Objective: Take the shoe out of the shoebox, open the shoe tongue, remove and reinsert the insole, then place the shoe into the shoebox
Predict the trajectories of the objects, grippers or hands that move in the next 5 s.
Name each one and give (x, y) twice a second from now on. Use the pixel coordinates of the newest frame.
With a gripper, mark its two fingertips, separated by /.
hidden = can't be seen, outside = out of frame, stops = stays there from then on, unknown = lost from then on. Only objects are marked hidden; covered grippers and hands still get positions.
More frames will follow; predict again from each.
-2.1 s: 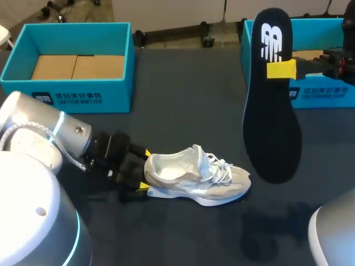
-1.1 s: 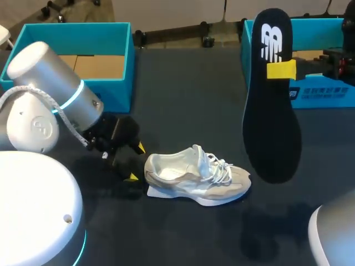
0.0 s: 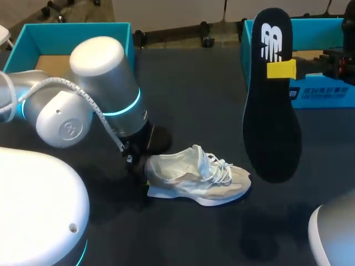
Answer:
white and beige sneaker: (195, 178) (195, 178) (195, 178) (195, 178) (196, 177) (195, 174) (187, 172) (176, 171) (173, 177) (172, 184) (176, 190)
robot's left gripper: (152, 157)/(146, 183) (161, 142)/(155, 168) (181, 138)/(177, 163) (187, 146)/(185, 167) (189, 159)/(188, 163) (190, 157)/(190, 159) (182, 151)/(181, 152) (178, 151)/(177, 152) (173, 158)/(171, 158) (179, 170)/(178, 170) (186, 178)/(185, 178)

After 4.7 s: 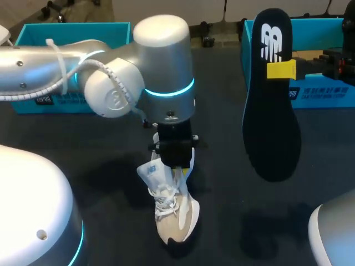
white and beige sneaker: (171, 187) (179, 192) (183, 195) stops
black and blue insole: (272, 99) (272, 99) (272, 99) (272, 99) (272, 99) (272, 99) (272, 99) (272, 99) (272, 99) (270, 90) (255, 70)
robot's left gripper: (182, 174)/(181, 174) (189, 179)/(187, 179) (193, 181)/(192, 181) (200, 183)/(197, 183) (218, 169)/(194, 172) (218, 130)/(190, 144) (202, 94)/(184, 116) (187, 80)/(181, 107) (185, 72)/(183, 102) stops
robot's right gripper: (267, 72)/(267, 72) (267, 72)/(267, 72) (267, 72)/(267, 72) (267, 72)/(267, 72) (267, 72)/(267, 72) (267, 72)/(267, 72) (267, 72)/(267, 72) (267, 72)/(267, 72) (267, 72)/(267, 72) (264, 61)/(263, 61) (242, 42)/(242, 42)

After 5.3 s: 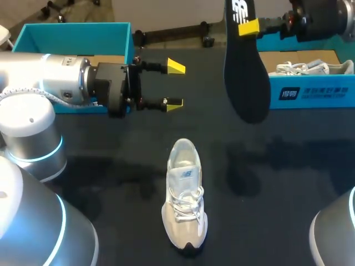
black and blue insole: (246, 59) (229, 75) (222, 80) (219, 86) (216, 89) (216, 89) (216, 88) (217, 87) (219, 84) (220, 82) (209, 86)
robot's left gripper: (185, 72)/(183, 101) (185, 71)/(183, 101) (185, 71)/(183, 101) (182, 67)/(183, 96) (196, 69)/(196, 97) (210, 69)/(210, 97) (213, 67)/(213, 95) (212, 74)/(212, 88) (214, 79)/(213, 86) (216, 83)/(215, 85) (206, 85)/(206, 87)
robot's right gripper: (239, 32)/(239, 32) (220, 48)/(220, 49) (215, 53)/(215, 54) (212, 59)/(212, 59) (210, 61)/(210, 62) (210, 61)/(210, 61) (210, 61)/(210, 61) (210, 61)/(210, 62) (210, 61)/(210, 62) (210, 61)/(210, 62) (214, 54)/(212, 69)

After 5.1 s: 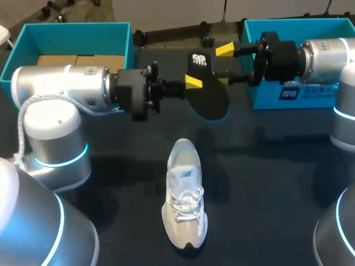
black and blue insole: (206, 88) (178, 88) (165, 85) (167, 83) (172, 81) (176, 87) (182, 93) (191, 99) stops
robot's left gripper: (202, 86)/(202, 88) (172, 85)/(172, 88) (160, 84)/(160, 87) (165, 79)/(165, 81) (168, 77)/(168, 78) (170, 75)/(170, 75) (178, 79)/(178, 77) (187, 84)/(187, 82) stops
robot's right gripper: (216, 55)/(213, 74) (221, 55)/(217, 80) (221, 55)/(218, 80) (221, 55)/(218, 80) (221, 55)/(218, 80) (221, 55)/(218, 80) (221, 55)/(218, 80) (221, 55)/(218, 80) (221, 58)/(220, 83) (228, 24)/(238, 57) (223, 10)/(248, 40)

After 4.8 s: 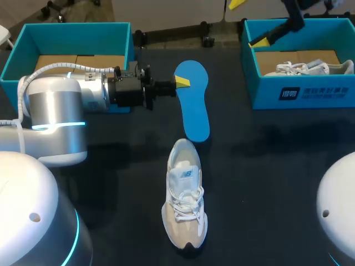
black and blue insole: (192, 100) (192, 100) (192, 100) (192, 100) (192, 100) (192, 100) (192, 100) (192, 100) (192, 100) (190, 98) (180, 85)
robot's left gripper: (189, 85)/(189, 83) (189, 85)/(189, 83) (189, 85)/(189, 83) (189, 85)/(189, 83) (189, 85)/(189, 83) (189, 85)/(189, 83) (189, 85)/(189, 83) (189, 85)/(189, 83) (189, 85)/(189, 83) (187, 83)/(187, 82) (176, 74)/(176, 73)
robot's right gripper: (230, 11)/(248, 44) (211, 18)/(245, 40) (181, 30)/(220, 40) (162, 49)/(202, 50) (153, 46)/(193, 49) (181, 37)/(219, 48) (192, 44)/(222, 64) (203, 50)/(222, 76) (211, 55)/(219, 84) (217, 59)/(219, 88) (217, 59)/(220, 88)

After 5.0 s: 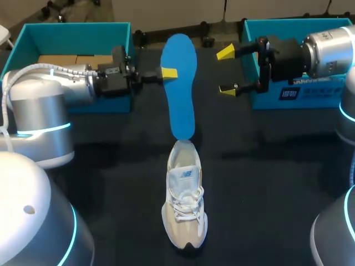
black and blue insole: (180, 85) (176, 75) (174, 65) (170, 63) (170, 70) (175, 76) (177, 76) (179, 76) stops
robot's left gripper: (176, 74)/(176, 73) (174, 71)/(174, 72) (171, 68)/(171, 69) (167, 66)/(167, 68) (165, 74)/(165, 76) (171, 77)/(171, 78) (171, 76)/(171, 77) (177, 75)/(177, 77) stops
robot's right gripper: (217, 59)/(220, 88) (217, 59)/(220, 88) (217, 59)/(220, 88) (217, 59)/(219, 88) (217, 59)/(220, 87) (217, 59)/(220, 87) (217, 59)/(220, 87) (210, 61)/(214, 88) (192, 73)/(196, 87) (182, 81)/(185, 90) (178, 83)/(179, 88)

